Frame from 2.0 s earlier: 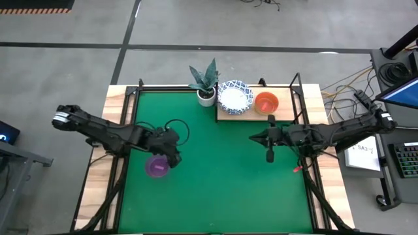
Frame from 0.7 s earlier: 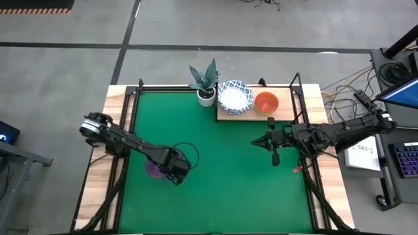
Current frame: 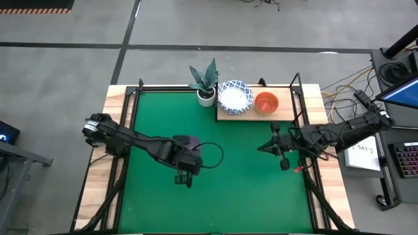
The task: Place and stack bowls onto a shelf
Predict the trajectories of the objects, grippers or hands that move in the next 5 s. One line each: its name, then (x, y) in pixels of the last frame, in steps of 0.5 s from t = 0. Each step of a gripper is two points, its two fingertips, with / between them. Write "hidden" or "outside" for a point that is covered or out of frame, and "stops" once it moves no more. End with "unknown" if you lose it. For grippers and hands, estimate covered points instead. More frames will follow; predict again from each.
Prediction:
purple bowl: (188, 146) (226, 134) (240, 116) (255, 98) (259, 99) (264, 99) (265, 99) (265, 99) stops
robot's left gripper: (186, 163)/(186, 163) (219, 148)/(219, 148) (241, 127)/(241, 127) (253, 111)/(253, 111) (258, 110)/(258, 110) (263, 111)/(263, 111) (264, 109)/(264, 109) (263, 109)/(263, 109) (263, 107)/(263, 109) (260, 106)/(260, 113) (234, 121)/(234, 128)
robot's right gripper: (257, 148)/(257, 148) (268, 163)/(268, 163) (270, 165)/(270, 165) (270, 165)/(270, 165) (271, 165)/(271, 165) (278, 171)/(278, 171) stops

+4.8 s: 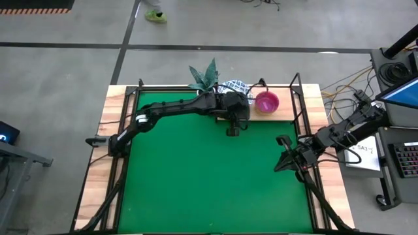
robot's left gripper: (244, 114)/(243, 120) (218, 129)/(218, 136) (190, 129)/(191, 136) (166, 123)/(167, 130) (157, 123)/(158, 130) (162, 127)/(163, 133) (167, 132)/(167, 139) stops
robot's right gripper: (275, 171)/(275, 171) (269, 163)/(269, 163) (257, 143)/(257, 143) (260, 140)/(260, 140) (267, 139)/(267, 139) (266, 142)/(266, 142) stops

